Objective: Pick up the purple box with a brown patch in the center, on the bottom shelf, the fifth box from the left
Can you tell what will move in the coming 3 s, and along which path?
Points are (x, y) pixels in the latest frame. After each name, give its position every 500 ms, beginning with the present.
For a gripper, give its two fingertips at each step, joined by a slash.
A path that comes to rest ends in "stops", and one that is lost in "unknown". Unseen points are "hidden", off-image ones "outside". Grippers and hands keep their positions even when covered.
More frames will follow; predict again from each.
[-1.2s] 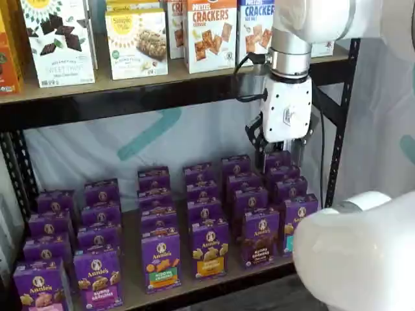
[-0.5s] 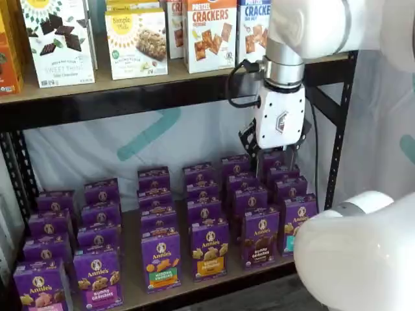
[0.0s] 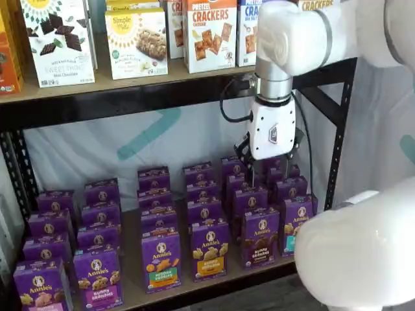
white two-finger robot gripper: (252, 189)/(286, 182) (247, 199)/(280, 192) (246, 208)/(278, 201) (246, 216)/(275, 210) (248, 218)/(276, 212) (249, 221)/(277, 215) (251, 222)/(278, 216)

